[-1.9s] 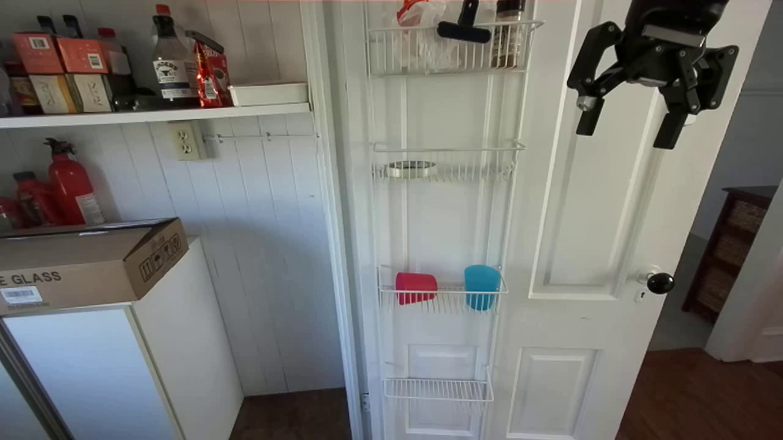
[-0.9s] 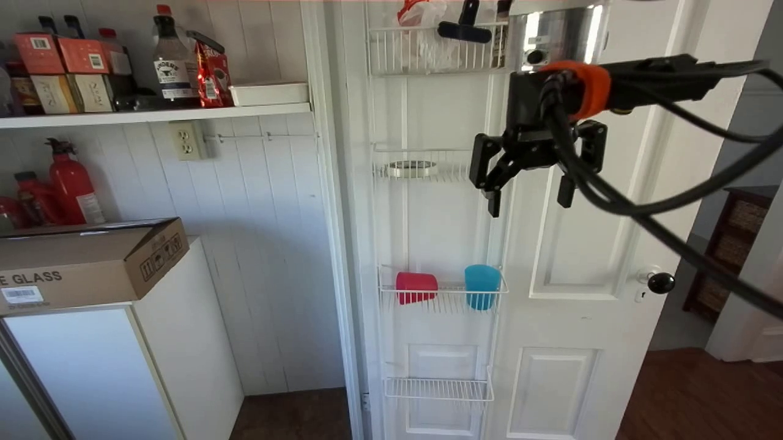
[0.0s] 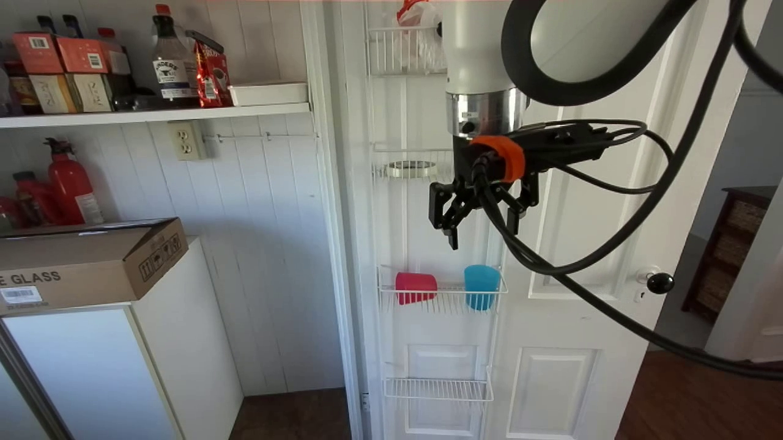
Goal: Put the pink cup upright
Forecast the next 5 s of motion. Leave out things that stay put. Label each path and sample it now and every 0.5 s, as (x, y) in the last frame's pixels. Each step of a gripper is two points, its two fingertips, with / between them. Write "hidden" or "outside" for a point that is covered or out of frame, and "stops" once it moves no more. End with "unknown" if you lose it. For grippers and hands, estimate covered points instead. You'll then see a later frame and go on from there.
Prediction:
gripper: (509, 230)/(455, 243) (475, 256)/(428, 274) (445, 271)/(401, 289) (442, 275)/(398, 293) (451, 274)/(411, 291) (442, 271)/(403, 286) (434, 268)/(397, 282) (430, 269)/(395, 283) (430, 272)/(396, 286) (428, 275)/(407, 283) (424, 276)/(421, 277)

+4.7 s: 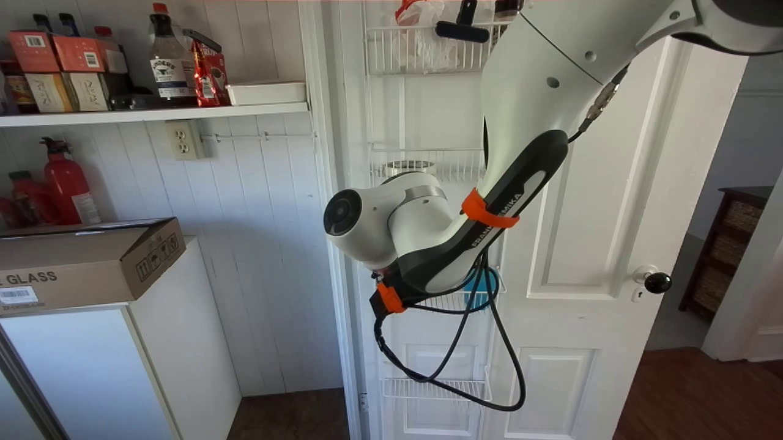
gripper: (425, 276)/(413, 281) (426, 275)/(425, 276) (422, 276)/(420, 276) (417, 277)/(416, 277) (412, 275)/(410, 274) (414, 284)/(413, 284) (421, 291)/(413, 285) (422, 290)/(404, 274) (427, 287)/(397, 268) (438, 298)/(400, 288) (443, 277)/(401, 275)

